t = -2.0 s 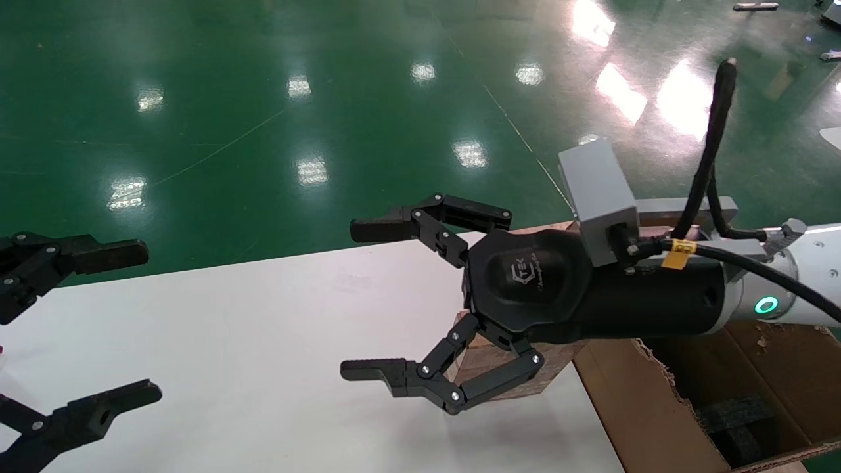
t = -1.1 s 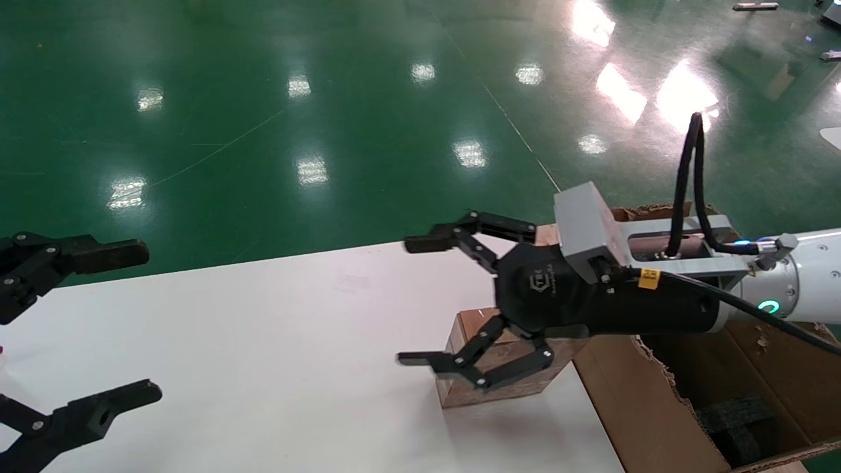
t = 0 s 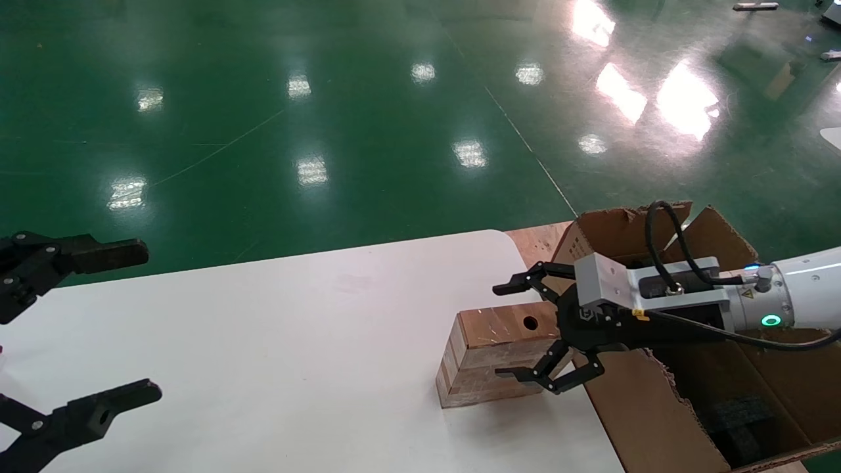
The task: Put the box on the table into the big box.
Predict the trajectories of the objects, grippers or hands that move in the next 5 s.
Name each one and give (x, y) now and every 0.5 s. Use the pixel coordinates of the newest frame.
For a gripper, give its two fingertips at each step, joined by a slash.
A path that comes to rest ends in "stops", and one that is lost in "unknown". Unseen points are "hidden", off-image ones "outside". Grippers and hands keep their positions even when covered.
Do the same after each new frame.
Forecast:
small brown cardboard box with a hole: (509, 352) (509, 352) (509, 352) (509, 352) (509, 352) (508, 321) (508, 289) (507, 258) (643, 247) (750, 247) (743, 283)
left gripper: (146, 252)/(159, 390) (146, 252)/(159, 390) (146, 252)/(159, 390) (147, 253)/(161, 388) (155, 258)/(168, 377) (163, 272)/(173, 356) (171, 286)/(177, 334) (179, 301)/(181, 313) stops
right gripper: (493, 290)/(495, 372) (504, 288)/(505, 367) (514, 286)/(515, 362) (523, 284)/(523, 359) (520, 288)/(520, 360) (527, 257)/(518, 322) (533, 226)/(516, 284) (539, 196)/(514, 246) (682, 188)/(657, 222) (793, 193)/(769, 212) (782, 237)/(760, 252)

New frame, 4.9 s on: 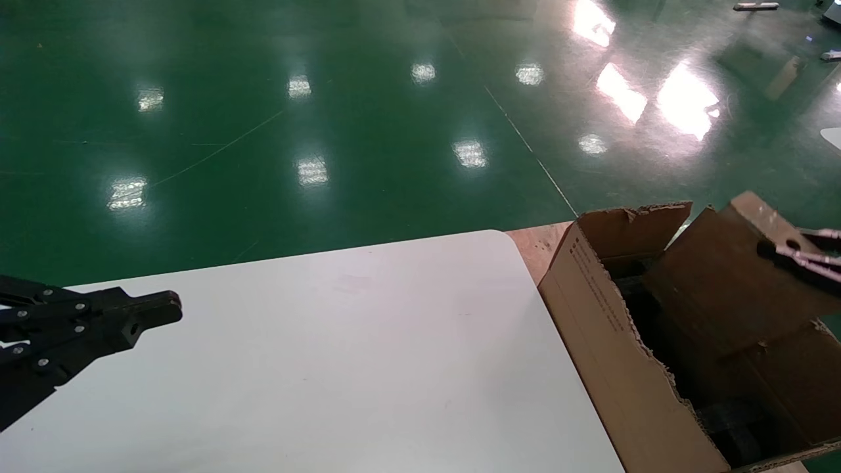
small brown cardboard box with a hole: (741, 279) (750, 299) (758, 319) (746, 327) (742, 329) (743, 328) (744, 327) (736, 330) (732, 336) (728, 341) (714, 352)
left gripper: (179, 301)/(181, 313) (179, 301)/(181, 313) (179, 301)/(181, 313) (179, 301)/(181, 313) (179, 301)/(181, 313) (179, 301)/(181, 313) (179, 301)/(181, 313) (179, 301)/(181, 313) (179, 301)/(181, 313) (177, 298)/(180, 317) (168, 282)/(175, 341)
right gripper: (781, 233)/(758, 248) (787, 255)/(766, 269) (794, 277)/(774, 289) (776, 287)/(756, 299) (769, 289)/(749, 302) (770, 286)/(749, 299) (770, 284)/(749, 296) (761, 289)/(740, 301) (756, 298)/(734, 310) (752, 298)/(727, 310) (740, 268)/(705, 284)

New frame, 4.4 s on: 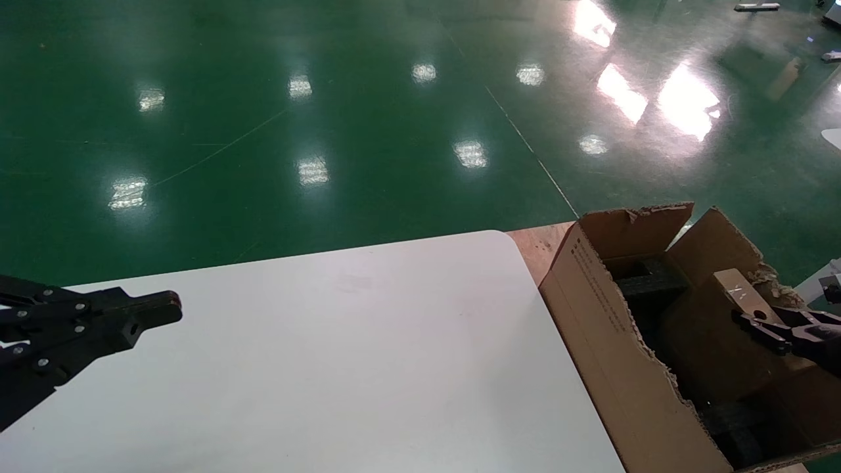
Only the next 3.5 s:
small brown cardboard box with a hole: (731, 339) (717, 350) (702, 361) (691, 371) stops
left gripper: (179, 301)/(181, 313) (170, 285)/(176, 337) (161, 269)/(171, 361) (153, 256)/(166, 381) (149, 254)/(162, 385) stops
right gripper: (754, 304)/(732, 315) (743, 274)/(709, 290) (731, 244)/(687, 264) (717, 212)/(664, 236) (692, 169)/(641, 202) (653, 132)/(605, 173) (558, 122)/(521, 170) (494, 129)/(464, 187)

